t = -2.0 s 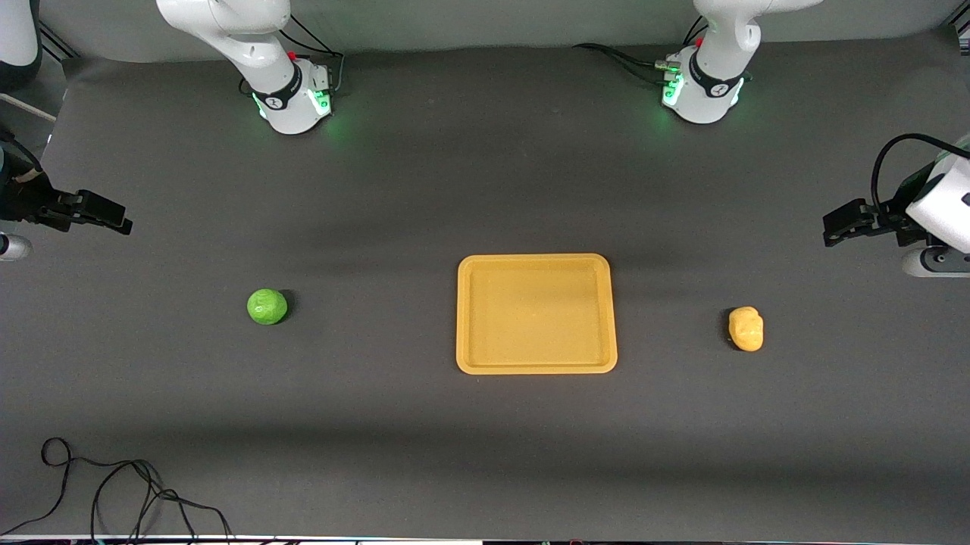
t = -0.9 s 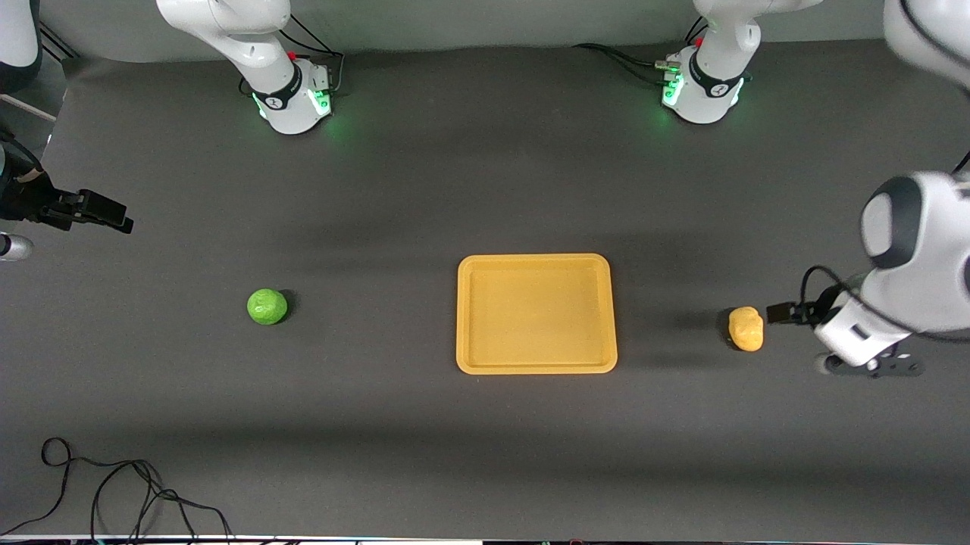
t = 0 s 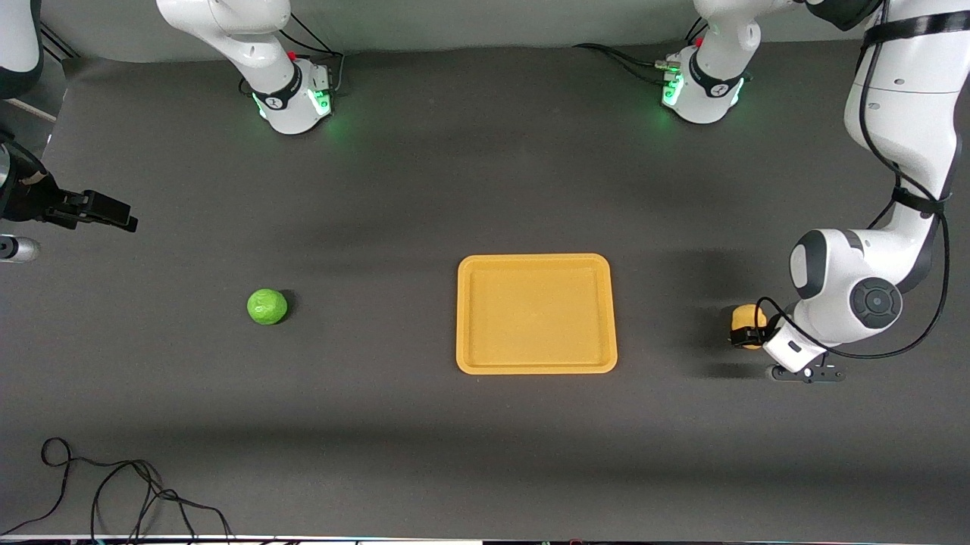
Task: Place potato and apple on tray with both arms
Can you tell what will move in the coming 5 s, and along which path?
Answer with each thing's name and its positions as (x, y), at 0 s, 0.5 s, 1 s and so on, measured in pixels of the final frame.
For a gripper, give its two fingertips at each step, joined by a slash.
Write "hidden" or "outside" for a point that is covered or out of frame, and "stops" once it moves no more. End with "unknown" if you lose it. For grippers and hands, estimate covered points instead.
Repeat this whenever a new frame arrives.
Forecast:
yellow potato: (749, 325) (752, 323) (753, 317) (715, 312) (621, 307) (588, 323) stops
green apple: (267, 306) (267, 306) (267, 306) (267, 306) (267, 306) (267, 306) (267, 306) (264, 308) (261, 309) (236, 306) (188, 273)
robot's left gripper: (737, 343)/(778, 343) (736, 333)/(771, 334) (736, 325)/(764, 325) (712, 321)/(743, 322) (596, 315)/(626, 317) (570, 332)/(597, 333) (572, 330)/(598, 331) (569, 330)/(607, 331) (591, 342)/(634, 341) (694, 335)/(750, 332) (787, 287)/(851, 281)
robot's right gripper: (78, 223)/(133, 226) (81, 224)/(136, 227) (83, 225)/(138, 227) (101, 230)/(157, 228) (139, 252)/(192, 248) (187, 284)/(232, 283) (227, 303)/(267, 303) (242, 307)/(280, 306) (250, 307)/(279, 307) (227, 311)/(259, 310) (147, 264)/(188, 262)

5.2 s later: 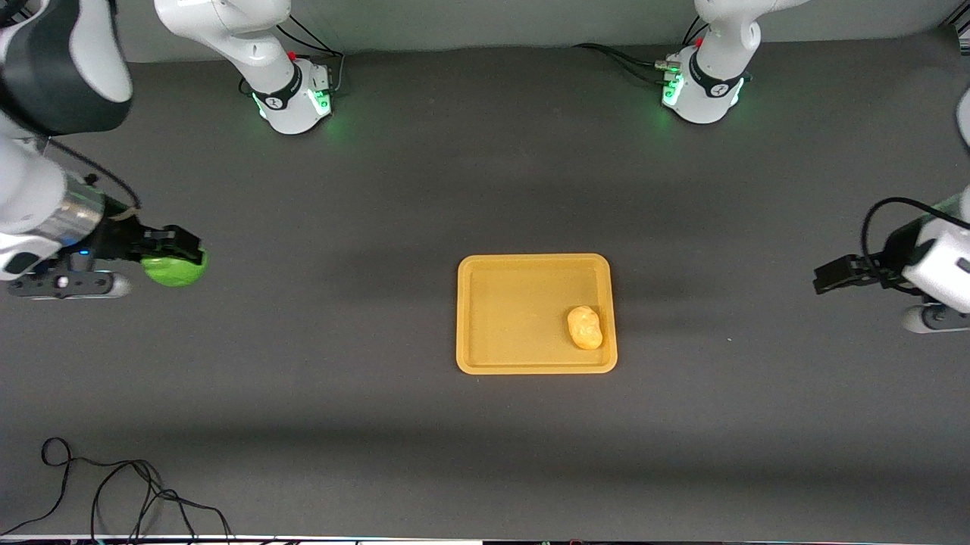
green apple: (174, 259) (331, 268) (478, 246) (525, 264) (529, 293) (524, 311) (521, 319) stops
robot's left gripper: (816, 288)/(877, 283) (826, 257)/(887, 250) (820, 233)/(879, 226) (814, 226)/(872, 218) (794, 228)/(854, 223) (812, 235)/(874, 228) (812, 234)/(874, 229) (819, 234)/(881, 227) stops
robot's right gripper: (155, 260)/(197, 259) (312, 267)/(355, 269) (459, 251)/(499, 254) (510, 265)/(546, 265) (510, 297)/(542, 297) (501, 314)/(532, 315) (502, 319)/(533, 320) (502, 319)/(538, 319) (491, 314)/(535, 316) (387, 291)/(442, 296) (225, 267)/(284, 268)

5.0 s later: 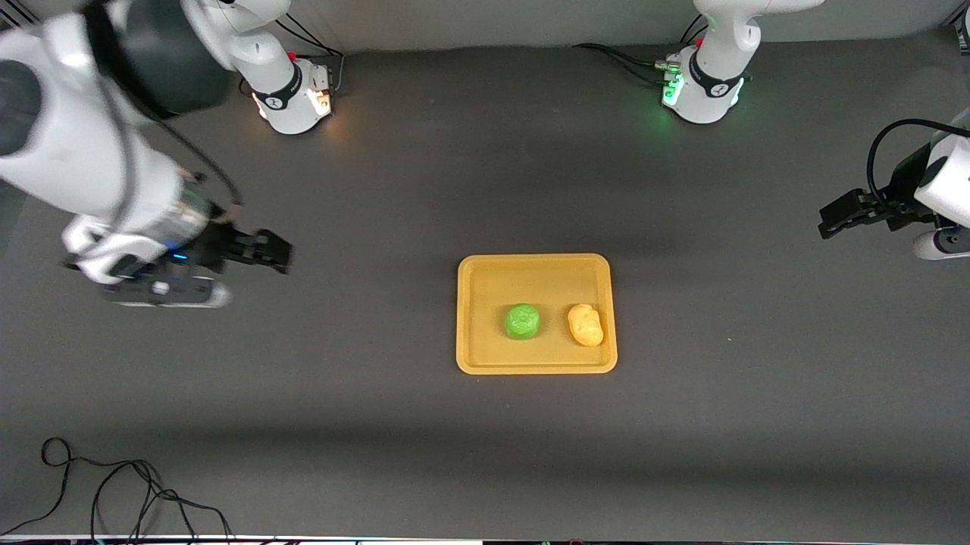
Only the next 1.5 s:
robot's right gripper: (219, 266)/(277, 267) (88, 238)/(145, 237) (60, 231)/(117, 231) (67, 229)/(123, 229)

